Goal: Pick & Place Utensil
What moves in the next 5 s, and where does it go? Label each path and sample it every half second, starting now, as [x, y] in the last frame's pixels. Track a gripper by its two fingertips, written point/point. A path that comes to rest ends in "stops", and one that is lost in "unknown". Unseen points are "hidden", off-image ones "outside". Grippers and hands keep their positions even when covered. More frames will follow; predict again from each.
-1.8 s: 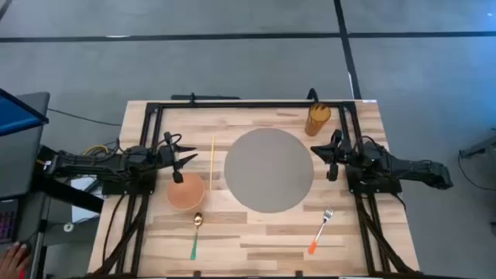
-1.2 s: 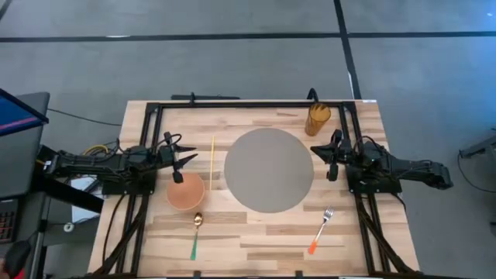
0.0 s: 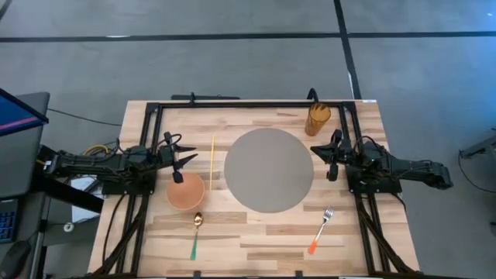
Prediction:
left gripper: [197, 148]/[198, 154] [197, 148]/[198, 154] [197, 148]/[198, 154] [197, 148]/[198, 154] [196, 147]/[198, 153] [188, 138]/[191, 143] [198, 139]/[199, 146] [213, 143]/[215, 152] [217, 143]/[220, 152] [221, 138]/[225, 164] [211, 155]/[211, 176]
right gripper: [311, 147]/[310, 149] [311, 147]/[310, 149] [311, 147]/[310, 149] [311, 147]/[310, 149] [311, 147]/[310, 149] [311, 147]/[310, 149] [313, 143]/[313, 145] [325, 130]/[324, 133] [316, 133]/[315, 138] [301, 131]/[300, 138] [296, 134]/[294, 141]

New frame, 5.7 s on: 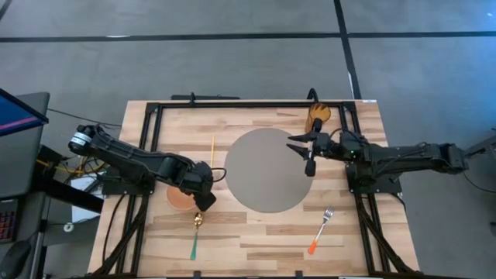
terracotta bowl: [185, 191] [185, 191] [185, 191] [184, 187] [198, 174] [247, 157] [258, 164] [257, 162] [257, 167] [264, 168] [260, 168]
left gripper: [198, 180]/[192, 193] [195, 183]/[189, 194] [194, 186]/[190, 194] [196, 190]/[195, 193] [208, 180]/[207, 183] [239, 169]/[239, 173] [246, 172]/[246, 175] [245, 169]/[245, 172] [248, 171]/[248, 176] [255, 170]/[257, 181] [257, 172]/[259, 184]
right gripper: [288, 137]/[286, 144] [286, 138]/[284, 145] [285, 139]/[283, 146] [280, 146]/[277, 153] [280, 150]/[278, 157] [299, 154]/[297, 162] [302, 154]/[301, 161] [303, 154]/[301, 161] [303, 154]/[301, 161] [301, 154]/[299, 161] [281, 162]/[280, 171]

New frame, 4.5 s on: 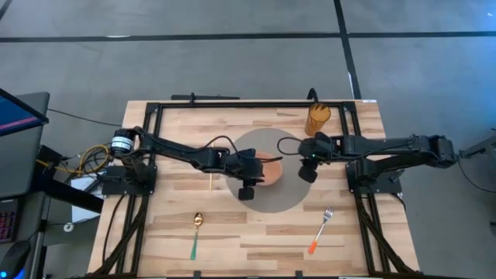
left gripper: [255, 170]/[257, 181] [257, 172]/[259, 184] [251, 171]/[252, 181] [239, 167]/[239, 173] [230, 169]/[230, 174] [229, 168]/[229, 174] [229, 168]/[229, 174] [229, 168]/[229, 174] [229, 168]/[229, 174] [227, 183]/[228, 187] [224, 198]/[221, 205]
right gripper: [301, 154]/[299, 161] [281, 162]/[280, 171] [270, 168]/[271, 179] [274, 168]/[276, 176] [279, 171]/[280, 175] [281, 175]/[281, 180] [279, 176]/[280, 183] [277, 177]/[279, 186] [274, 183]/[275, 190] stops

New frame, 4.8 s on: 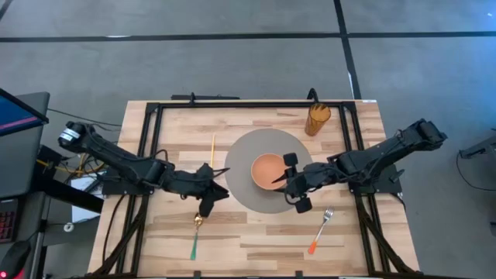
left gripper: [229, 191]/[229, 196] [216, 208]/[209, 219] [204, 224]/[193, 234] [198, 231]/[186, 241] [197, 231]/[185, 240] [195, 231]/[186, 238] [192, 232]/[186, 236] stops
right gripper: [271, 183]/[273, 191] [270, 181]/[272, 189] [269, 171]/[271, 179] [267, 163]/[268, 171] [266, 160]/[266, 167] stops

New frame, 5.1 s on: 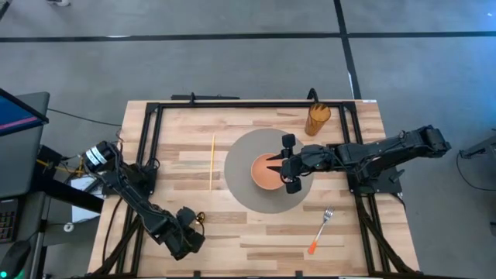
green-handled spoon: [188, 232] [214, 208] [240, 186] [256, 173] [258, 170] [256, 175] [258, 178] [266, 178] stops
left gripper: [189, 231]/[186, 233] [214, 207]/[214, 210] [238, 185]/[240, 187] [254, 172]/[257, 174] [257, 170]/[259, 172] [255, 174]/[257, 176] [255, 176]/[256, 179] [259, 174]/[258, 177] [263, 169]/[260, 173] [245, 167]/[244, 172] [226, 165]/[226, 170]
right gripper: [266, 160]/[266, 167] [267, 159]/[268, 166] [273, 155]/[274, 163] [287, 150]/[286, 158] [284, 157]/[283, 164] [284, 157]/[283, 164] [284, 157]/[283, 164] [284, 157]/[283, 164] [284, 157]/[283, 164] [283, 174]/[282, 181] [293, 196]/[296, 204]

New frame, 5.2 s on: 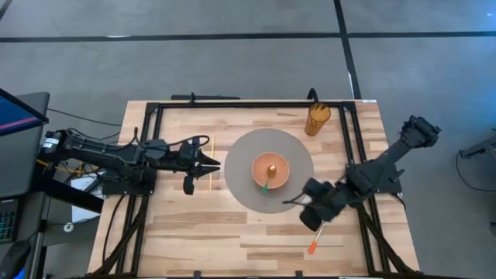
orange-handled fork: [321, 230] [321, 228] [321, 228] [318, 230] [310, 225] [294, 221] [284, 213] [283, 200] [283, 187] [281, 178] [279, 176]
left gripper: [221, 164]/[221, 168] [220, 152]/[220, 157] stops
right gripper: [299, 204]/[305, 212] [312, 222]/[323, 232] [315, 229]/[326, 236] [315, 231]/[321, 234] [309, 228]/[313, 230] [299, 228]/[302, 230] [289, 219]/[291, 222] [287, 204]/[289, 206] [288, 188]/[288, 191] [287, 178]/[286, 181] [285, 176]/[284, 180]

